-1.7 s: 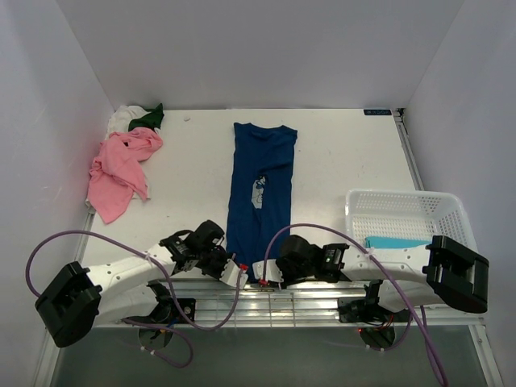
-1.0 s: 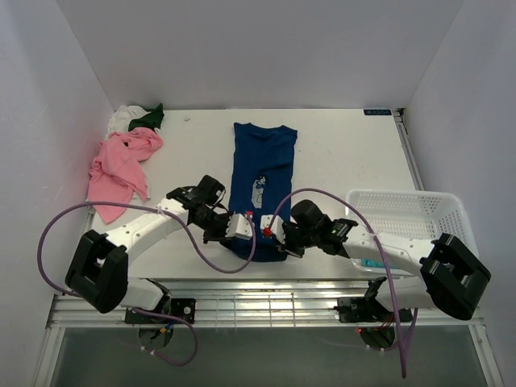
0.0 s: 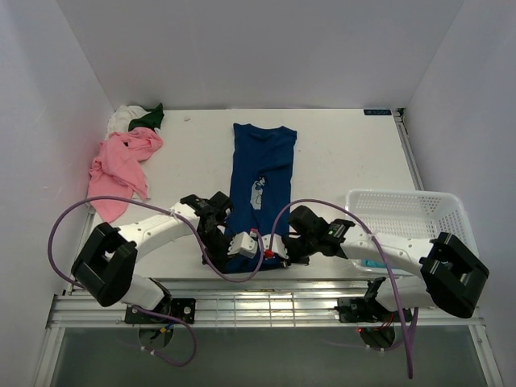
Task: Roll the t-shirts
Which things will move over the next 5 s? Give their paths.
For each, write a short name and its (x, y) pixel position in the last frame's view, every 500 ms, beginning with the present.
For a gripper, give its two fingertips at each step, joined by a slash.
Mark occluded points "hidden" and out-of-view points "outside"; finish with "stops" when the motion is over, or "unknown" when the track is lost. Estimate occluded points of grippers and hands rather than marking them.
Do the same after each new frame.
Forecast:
robot's left gripper: (224, 271)/(224, 271) (229, 246)/(229, 246) (227, 243)/(227, 243) (228, 241)/(228, 242) (220, 224)/(222, 228) (232, 229)/(229, 245) (228, 249)/(223, 264) (230, 247)/(226, 261) (228, 248)/(225, 259) (227, 251)/(227, 252) (223, 255)/(223, 255)
robot's right gripper: (282, 263)/(282, 262) (283, 256)/(283, 253) (281, 248)/(283, 239) (277, 240)/(278, 237) (273, 245)/(274, 244) (278, 241)/(278, 241) (279, 242)/(279, 241) (282, 242)/(283, 234) (280, 263)/(279, 250) (280, 257)/(280, 253) (280, 261)/(280, 261)

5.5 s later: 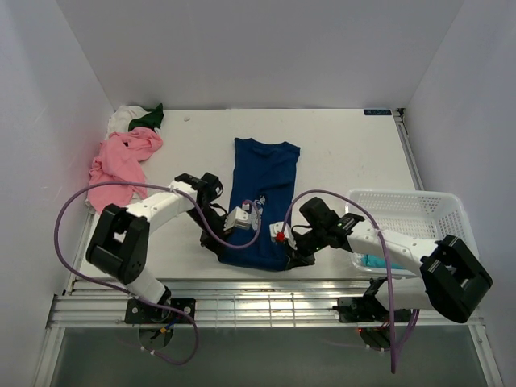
robot's left gripper: (224, 256)/(224, 256) (226, 248)/(226, 248) (226, 244)/(226, 244) (225, 239)/(226, 242) (230, 233)/(229, 248) (228, 241)/(226, 257) (230, 246)/(229, 260) (228, 251)/(228, 254) (227, 250)/(227, 254) (225, 256)/(225, 257) (224, 255)/(224, 256)
robot's right gripper: (285, 267)/(285, 266) (286, 256)/(286, 250) (278, 244)/(279, 239) (275, 249)/(276, 247) (275, 245)/(276, 243) (275, 245)/(276, 243) (275, 244)/(276, 241) (277, 255)/(278, 238) (283, 264)/(282, 246) (281, 263)/(281, 261) (283, 258)/(283, 255)

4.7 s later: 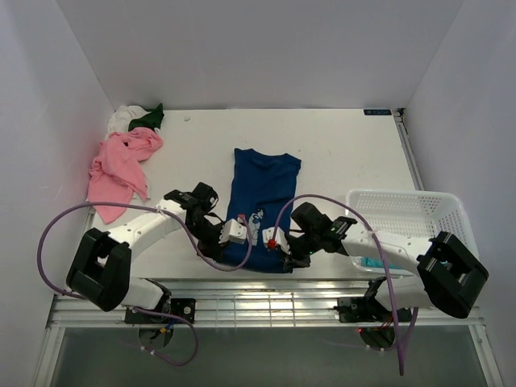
robot's left gripper: (222, 259)/(222, 260) (224, 251)/(224, 252) (226, 242)/(227, 242) (226, 240)/(227, 241) (219, 224)/(219, 234) (226, 245)/(223, 264) (223, 238)/(221, 258) (224, 239)/(223, 252) (222, 246)/(222, 248) (221, 257)/(221, 257) (218, 267)/(218, 267)
robot's right gripper: (283, 267)/(283, 266) (285, 256)/(286, 249) (285, 244)/(288, 233) (273, 247)/(273, 247) (275, 248)/(275, 248) (275, 247)/(275, 247) (276, 247)/(276, 246) (280, 254)/(283, 242) (280, 259)/(281, 249) (281, 263)/(281, 263) (284, 257)/(284, 257)

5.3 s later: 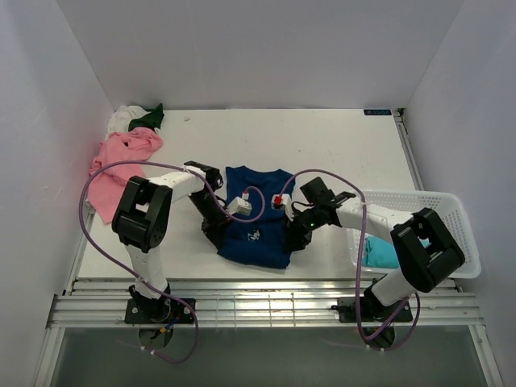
robot's left gripper: (222, 248)/(222, 248) (221, 248)/(221, 248) (215, 247)/(213, 258) (223, 230)/(221, 250) (226, 249)/(222, 267) (225, 245)/(223, 264) (224, 252)/(224, 259) (224, 254)/(223, 258) (217, 264)/(217, 264) (223, 244)/(223, 244) (222, 239)/(222, 244)
robot's right gripper: (283, 251)/(284, 245) (273, 249)/(274, 243) (273, 255)/(275, 251) (274, 252)/(276, 249) (274, 252)/(276, 249) (274, 251)/(276, 247) (274, 260)/(277, 244) (281, 263)/(282, 253) (279, 270)/(279, 268) (282, 257)/(282, 253) (279, 245)/(281, 237)

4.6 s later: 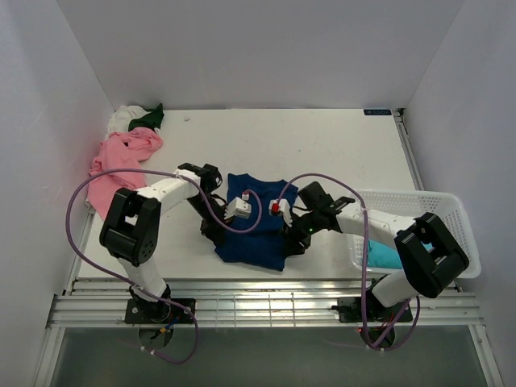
robot's left gripper: (223, 245)/(223, 245) (221, 235)/(221, 242) (214, 237)/(215, 244) (219, 222)/(222, 239) (221, 238)/(220, 259) (220, 239)/(220, 254) (221, 245)/(221, 245) (218, 256)/(218, 256) (216, 266)/(216, 266) (220, 252)/(220, 252) (219, 245)/(219, 245)
robot's right gripper: (282, 255)/(284, 247) (274, 246)/(275, 241) (271, 254)/(271, 252) (274, 251)/(274, 249) (274, 250)/(275, 249) (273, 246)/(277, 232) (276, 267)/(279, 249) (276, 256)/(276, 254) (280, 268)/(280, 266) (280, 251)/(281, 242) (280, 250)/(283, 238)

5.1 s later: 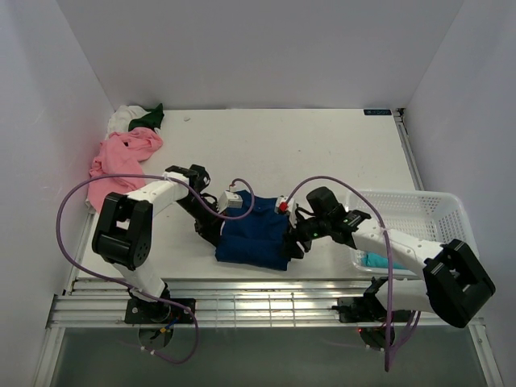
robot's left gripper: (219, 245)/(219, 245) (212, 233)/(214, 240) (213, 232)/(218, 246) (221, 235)/(226, 250) (226, 240)/(226, 240) (227, 232)/(227, 232) (227, 231)/(227, 231) (221, 237)/(221, 237) (221, 243)/(221, 243) (225, 226)/(225, 226) (226, 226)/(226, 226)
robot's right gripper: (279, 254)/(282, 243) (280, 248)/(280, 248) (281, 242)/(281, 242) (281, 235)/(281, 235) (279, 229)/(281, 228) (283, 223)/(291, 219) (283, 248)/(291, 245) (281, 250)/(281, 250) (284, 255)/(284, 255) (287, 237)/(292, 238) (274, 236)/(284, 230)

